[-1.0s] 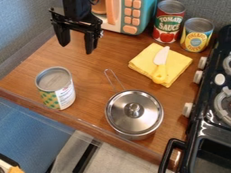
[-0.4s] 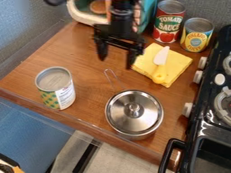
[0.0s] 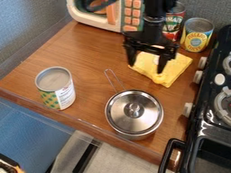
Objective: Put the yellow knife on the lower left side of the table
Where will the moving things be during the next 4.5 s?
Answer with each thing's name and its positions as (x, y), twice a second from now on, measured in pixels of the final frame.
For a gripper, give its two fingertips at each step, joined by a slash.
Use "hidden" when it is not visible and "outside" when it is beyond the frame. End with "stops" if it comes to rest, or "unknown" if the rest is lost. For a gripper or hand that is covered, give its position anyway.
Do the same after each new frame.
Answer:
yellow knife with white blade: (161, 65) (161, 65) (161, 65) (163, 66) (148, 43) (101, 44) (55, 46) (35, 53) (33, 64) (31, 73)
black robot gripper: (131, 66)/(159, 73) (141, 74)/(169, 79) (150, 79)/(172, 84) (152, 80)/(170, 84) (135, 57)/(153, 60) (85, 58)/(101, 62) (35, 59)/(48, 63) (13, 64)/(26, 70) (8, 72)/(23, 80) (5, 78)/(21, 88)

